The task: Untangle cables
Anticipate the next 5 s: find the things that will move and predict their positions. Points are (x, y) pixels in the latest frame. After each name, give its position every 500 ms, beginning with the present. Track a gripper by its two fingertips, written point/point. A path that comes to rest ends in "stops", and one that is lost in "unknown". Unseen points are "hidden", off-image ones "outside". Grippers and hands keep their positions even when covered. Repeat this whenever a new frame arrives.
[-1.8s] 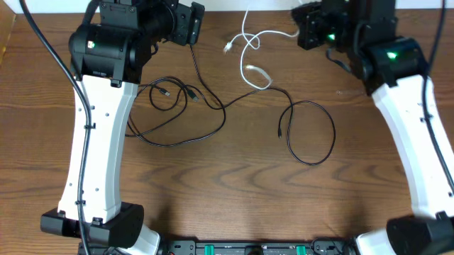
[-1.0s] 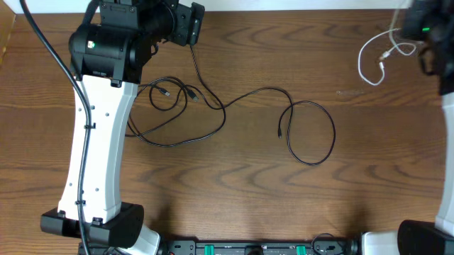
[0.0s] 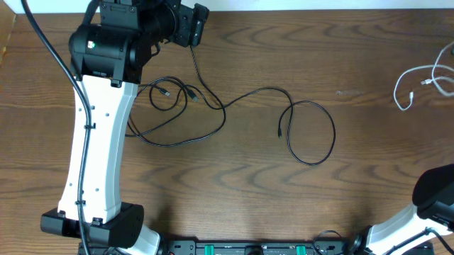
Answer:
white cable: (429, 78) (430, 107) (431, 113) (429, 117) stops
robot's left gripper: outside/(206, 13) outside/(206, 13) outside/(206, 13) outside/(206, 13) outside/(206, 13) outside/(206, 13) outside/(206, 13) outside/(206, 13) outside/(205, 12) outside/(173, 3) outside/(173, 3)
robot's right gripper: outside outside outside outside (428, 58)/outside (366, 49)/(400, 56) (296, 59)/(329, 54) (270, 87)/(299, 78) (239, 106)/(263, 90) (221, 117)/(242, 99) (209, 125)/(227, 106)

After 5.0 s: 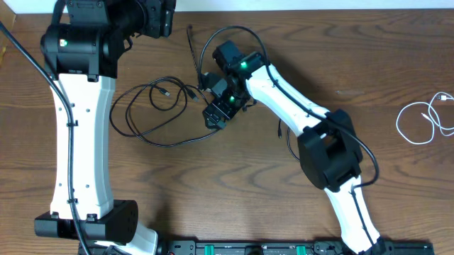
thin black cable: (250, 113) (250, 113) (250, 113) (250, 112) (263, 103) (291, 87) (301, 71) (308, 62) (315, 62) (317, 65) (312, 72)
thick black USB cable: (167, 105) (167, 105) (167, 105) (167, 105) (184, 100) (225, 86) (252, 81) (258, 80) stops
robot's left gripper: outside/(173, 3) outside/(174, 3) outside/(176, 4) outside/(176, 4) outside/(176, 4) outside/(177, 5) outside/(179, 5) outside/(181, 7) outside/(197, 11) (186, 5)/(217, 22) (183, 4)/(215, 21)
robot's right gripper: (209, 125)/(227, 106) (210, 117)/(227, 97) (207, 114)/(223, 95) (219, 103)/(219, 103) (246, 80)/(246, 80) (279, 25)/(279, 25) outside outside outside outside (312, 27)/(312, 27)

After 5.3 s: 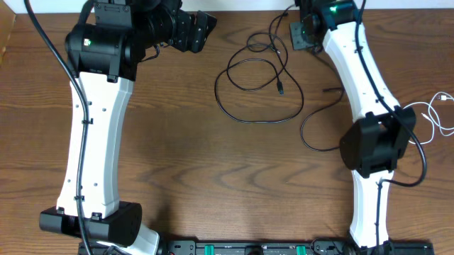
thin black cable: (311, 78) (309, 82) (308, 86) (308, 86) (308, 86) (308, 86) (308, 86) (308, 86) (308, 86) (308, 86) (299, 86)
thick black USB cable: (258, 80) (258, 80) (258, 80) (258, 80) (258, 80) (258, 80) (258, 80) (258, 80) (259, 79) (260, 78) (264, 48)
robot's left gripper: (182, 5)/(214, 21) (175, 4)/(208, 20) (174, 4)/(207, 20) (164, 2)/(198, 17) outside/(190, 13) outside/(187, 12) outside/(185, 11) outside/(185, 11) outside/(185, 11) outside/(177, 9) outside/(174, 8)
robot's right gripper: (301, 40)/(312, 38) (269, 60)/(301, 49) (226, 84)/(253, 67) (219, 92)/(245, 75) (210, 112)/(233, 96) (203, 114)/(224, 99) (205, 111)/(223, 99) (208, 112)/(225, 100) (221, 109)/(221, 109) (225, 101)/(225, 101) (257, 33)/(257, 33)

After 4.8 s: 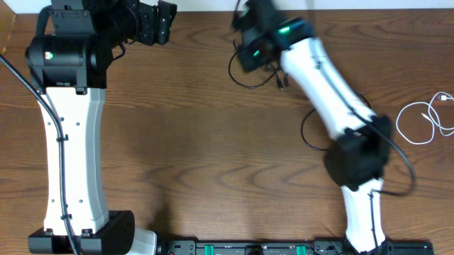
thick black USB cable: (265, 52) (262, 41) (332, 51) (381, 95) (406, 108) (404, 112) (417, 115) (418, 114) (415, 112) (413, 110) (415, 107)
robot's left gripper: outside/(174, 8) outside/(174, 9) outside/(178, 9) outside/(178, 10) outside/(181, 11) outside/(184, 13) (150, 0)/(186, 15) (162, 2)/(197, 19) stops
robot's right gripper: (246, 55)/(246, 55) (275, 9)/(275, 9) outside outside outside outside outside outside outside outside outside

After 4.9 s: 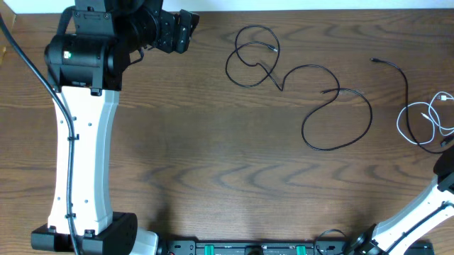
thick black USB cable: (414, 109) (417, 96) stops
robot's left gripper: (161, 3)/(196, 19) (171, 5)/(205, 22) stops
robot's right gripper: outside outside (453, 57)/(453, 57) (437, 52)/outside (436, 20)/outside (373, 5)/(413, 17) (289, 29)/(327, 28) (269, 61)/(301, 59) (262, 63)/(293, 61) (268, 69)/(299, 69) (271, 78)/(300, 80)

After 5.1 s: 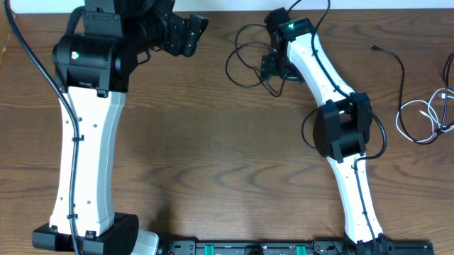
thin black cable: (297, 87) (297, 87) (296, 87) (296, 87) (296, 87) (296, 88) (295, 88) (294, 88) (298, 83) (310, 80) (316, 85)
robot's right gripper: (270, 77)/(299, 80) (260, 72)/(288, 78) (259, 74)/(286, 82) (260, 74)/(283, 81) (260, 75)/(283, 82) (265, 77)/(279, 82) (274, 82)/(274, 82) (270, 79)/(270, 79) (285, 36)/(285, 36) (317, 14)/(317, 14) (330, 51)/(330, 51)

